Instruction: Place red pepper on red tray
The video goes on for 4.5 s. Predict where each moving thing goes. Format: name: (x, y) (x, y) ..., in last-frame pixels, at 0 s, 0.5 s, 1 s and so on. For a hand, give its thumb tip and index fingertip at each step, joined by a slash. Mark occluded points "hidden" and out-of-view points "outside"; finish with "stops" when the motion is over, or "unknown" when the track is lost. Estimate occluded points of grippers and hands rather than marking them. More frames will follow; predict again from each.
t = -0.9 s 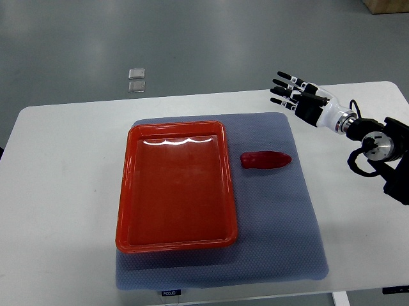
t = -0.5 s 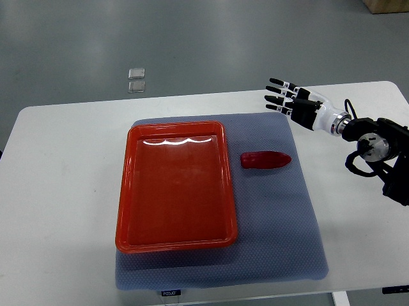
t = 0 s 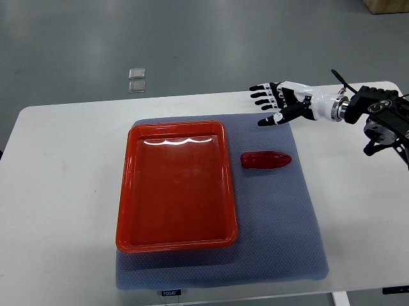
red pepper: (265, 160) (265, 160) (265, 159) (263, 155) (259, 149) (225, 138) (182, 166) (185, 175) (182, 175) (181, 175)
white and black robot hand: (258, 124)/(250, 89) (265, 147)/(249, 115) (272, 171)/(248, 142) (268, 162)/(253, 147) (264, 154)/(251, 142) (230, 142)/(216, 130) (191, 168)/(174, 158) (192, 175)/(159, 148) (210, 127)/(201, 91) (261, 97)/(247, 72)

